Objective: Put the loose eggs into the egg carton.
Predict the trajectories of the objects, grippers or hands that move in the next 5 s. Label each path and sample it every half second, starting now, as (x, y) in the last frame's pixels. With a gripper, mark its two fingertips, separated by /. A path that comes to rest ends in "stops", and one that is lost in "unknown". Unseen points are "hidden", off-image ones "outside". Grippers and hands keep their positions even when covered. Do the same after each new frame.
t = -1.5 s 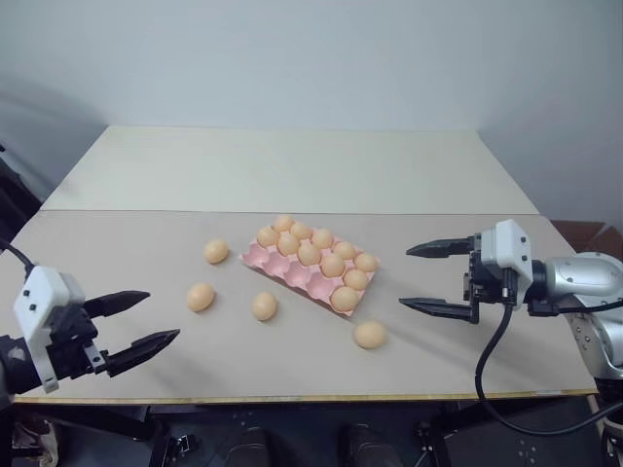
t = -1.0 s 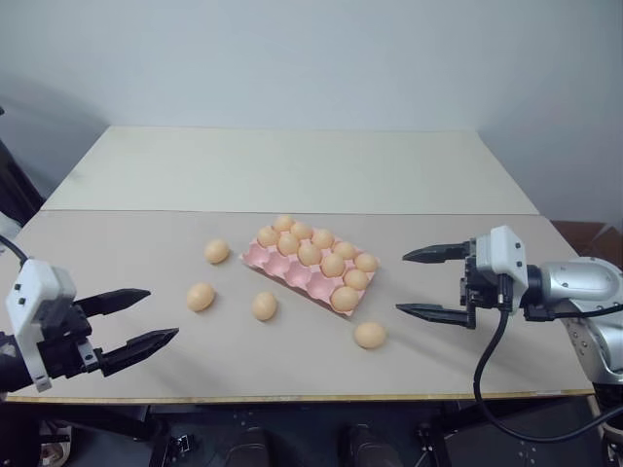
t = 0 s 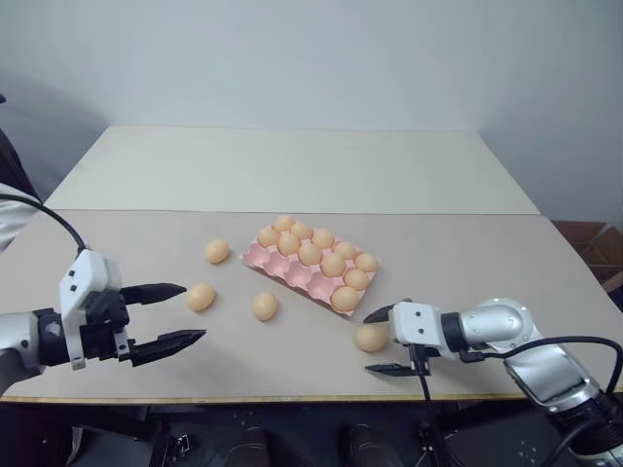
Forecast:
light brown egg: (372, 337) (350, 316) (328, 295) (316, 283) stops
light brown egg: (265, 306) (263, 306) (262, 307) (261, 307) (263, 307) (265, 306) (265, 305) (262, 303) (261, 270) (290, 259) (296, 271)
left gripper: (187, 289)/(206, 331) (185, 290)/(205, 332) (182, 292)/(203, 334) (177, 296)/(197, 337) (189, 292)/(211, 330) (201, 288)/(225, 323) (228, 286)/(253, 316) (249, 289)/(271, 308) (259, 256)/(282, 274) (276, 231)/(300, 252) (252, 206)/(281, 234)
right gripper: (363, 322)/(364, 367) (346, 291)/(343, 335) (329, 259)/(321, 302) (337, 236)/(328, 281) (358, 248)/(351, 295) (379, 259)/(374, 308) (389, 267)/(385, 316) (386, 265)/(382, 316) (386, 265)/(381, 316) stops

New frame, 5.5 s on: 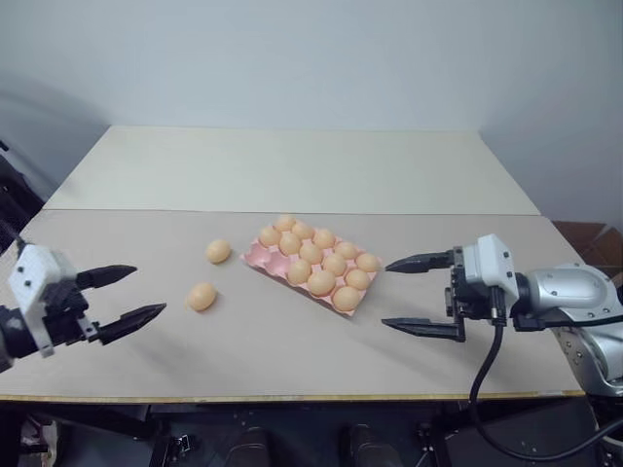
light brown egg: (201, 297) (204, 295) (203, 280) (215, 251) (267, 262) (274, 264) (271, 264) (273, 264) stops
light brown egg: (218, 251) (221, 251) (220, 251) (221, 251) (218, 251) (214, 253) (211, 253) (214, 252) (217, 251) (229, 248) (244, 241)
left gripper: (137, 269)/(166, 305) (155, 277)/(188, 304) (178, 269)/(206, 288) (209, 243)/(233, 256) (262, 243)/(285, 265) (213, 242)/(240, 270) (170, 255)/(198, 282) (181, 240)/(211, 259) (193, 225)/(223, 237) (218, 230)/(244, 243) (239, 229)/(261, 242)

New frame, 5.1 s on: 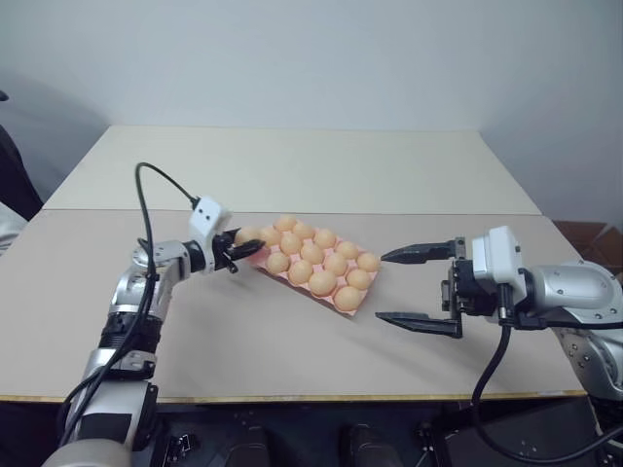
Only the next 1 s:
light brown egg: (247, 239) (258, 254) (258, 254)
left gripper: (243, 229)/(265, 242) (245, 222)/(271, 245) (166, 261)/(194, 294)

